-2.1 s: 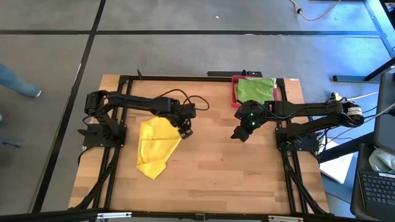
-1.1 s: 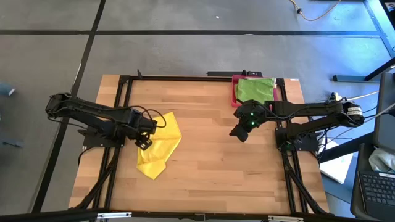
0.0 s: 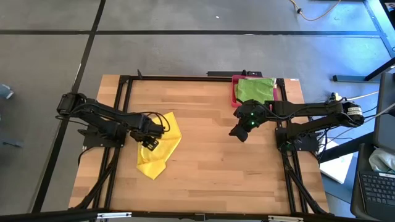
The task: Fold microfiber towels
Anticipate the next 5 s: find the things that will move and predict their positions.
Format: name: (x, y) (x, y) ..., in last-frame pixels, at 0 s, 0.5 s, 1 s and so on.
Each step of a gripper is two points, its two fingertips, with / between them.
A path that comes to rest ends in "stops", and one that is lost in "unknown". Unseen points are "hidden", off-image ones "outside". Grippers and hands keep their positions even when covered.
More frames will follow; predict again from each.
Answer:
yellow microfiber towel: (157, 144) (157, 144) (157, 144) (157, 144) (157, 144) (158, 143) (165, 141) (175, 139) (179, 138) (180, 139) (183, 141)
robot's left gripper: (140, 140)/(146, 144) (142, 139)/(147, 142) (141, 141)/(147, 144) (142, 140)/(146, 143) (144, 142)/(144, 142) (161, 138)/(161, 138) (194, 141)/(194, 141) (205, 145)/(205, 145) (211, 128)/(211, 128) (211, 128)/(211, 128) (208, 126)/(211, 129)
robot's right gripper: (229, 135)/(231, 132) (229, 135)/(231, 132) (229, 135)/(231, 132) (229, 135)/(231, 132) (229, 135)/(231, 132) (229, 135)/(231, 132) (229, 135)/(230, 132) (230, 143)/(231, 140) (230, 146)/(232, 143) (228, 144)/(230, 141) (227, 141)/(229, 138)

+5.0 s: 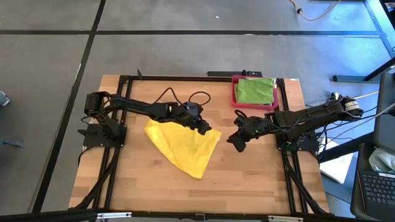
yellow microfiber towel: (183, 141) (183, 141) (183, 141) (185, 140) (200, 131) (204, 129) stops
robot's left gripper: (208, 126)/(211, 129) (171, 121)/(175, 126) (158, 121)/(161, 126) (158, 121)/(161, 126) (159, 121)/(162, 126) (173, 118)/(175, 123) (177, 117)/(178, 122) (175, 116)/(175, 121) (178, 121)/(178, 126) stops
robot's right gripper: (227, 141)/(229, 138) (217, 143)/(219, 140) (207, 143)/(209, 139) (213, 142)/(214, 138) (227, 125)/(228, 121) (217, 132)/(219, 128) (219, 138)/(220, 134) (218, 141)/(219, 136) (214, 142)/(216, 137) stops

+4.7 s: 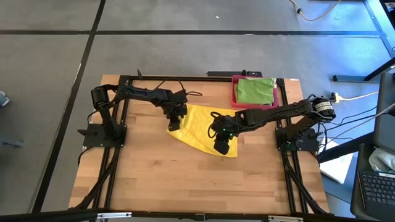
yellow microfiber towel: (204, 129) (205, 129) (206, 130) (205, 132) (205, 134) (205, 136) (206, 137) stops
robot's left gripper: (178, 123)/(179, 127) (178, 125)/(178, 128) (171, 135)/(171, 135) (169, 147)/(169, 147) (168, 160)/(168, 160) (179, 167)/(179, 167) (184, 171)/(184, 171) stops
robot's right gripper: (215, 142)/(216, 137) (215, 142)/(216, 137) (215, 142)/(216, 137) (215, 142)/(216, 137) (216, 146)/(217, 141) (212, 160)/(213, 155) (205, 170)/(205, 162) (186, 176)/(186, 166) (186, 174)/(187, 164) (184, 177)/(184, 168) (184, 173)/(184, 173)

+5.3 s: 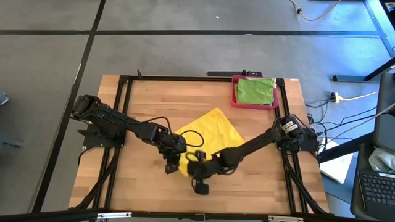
yellow microfiber towel: (207, 141) (208, 144) (208, 147) stops
robot's left gripper: (180, 166)/(180, 166) (160, 157)/(159, 158) (162, 158)/(159, 162) (167, 160)/(163, 164) (162, 158)/(159, 162) (166, 158)/(163, 161) (165, 158)/(162, 162) (165, 159)/(162, 162) (165, 158)/(162, 162) (167, 157)/(165, 161) (163, 161)/(163, 161)
robot's right gripper: (189, 175)/(189, 175) (196, 185)/(196, 185) (198, 183)/(198, 183) (196, 183)/(197, 183) (196, 180)/(196, 180) (195, 176)/(195, 176) (197, 169)/(197, 168) (199, 162)/(199, 162) (199, 162)/(199, 162) (200, 161)/(200, 161) (207, 167)/(207, 166)

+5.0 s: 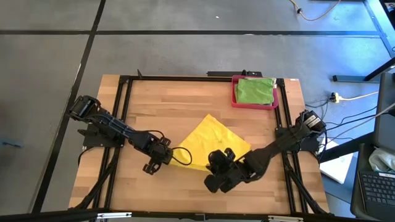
yellow microfiber towel: (209, 147) (215, 152) (217, 155) (219, 154) stops
robot's left gripper: (163, 161)/(163, 161) (175, 164)/(175, 164) (179, 163)/(179, 163) (192, 148)/(192, 148) (195, 135)/(195, 135) (198, 133)/(198, 133) (199, 132)/(199, 132) (200, 125)/(199, 128) (193, 134)/(193, 137) (193, 144)/(194, 147) (189, 159)/(191, 162)
robot's right gripper: (207, 167)/(207, 166) (217, 180)/(217, 180) (232, 182)/(233, 182) (247, 165)/(247, 164) (248, 151)/(248, 151) (249, 152)/(250, 152) (251, 150)/(252, 149) (251, 150)/(253, 148) (243, 156)/(246, 153) (238, 177)/(237, 166) (240, 185)/(238, 176)

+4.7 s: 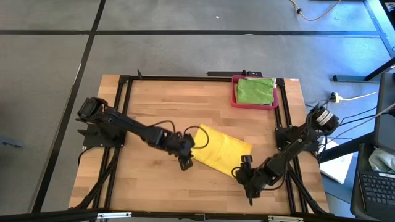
yellow microfiber towel: (220, 152) (221, 152) (221, 152) (211, 147) (209, 146) stops
robot's left gripper: (192, 152)/(193, 156) (188, 161)/(190, 165) (190, 161)/(191, 164) (201, 159)/(201, 163) (199, 160)/(199, 165) (203, 161)/(202, 170) (207, 160)/(206, 169) (207, 162)/(206, 170) (209, 163)/(208, 168) (206, 165)/(207, 166) (205, 163)/(205, 164)
robot's right gripper: (240, 182)/(238, 172) (239, 183)/(238, 176) (238, 180)/(238, 179) (220, 172)/(220, 171) (208, 166)/(208, 166) (207, 164)/(207, 164) (207, 164)/(207, 164) (207, 164)/(207, 164) (207, 164)/(207, 164) (207, 164)/(207, 164) (216, 172)/(216, 164)

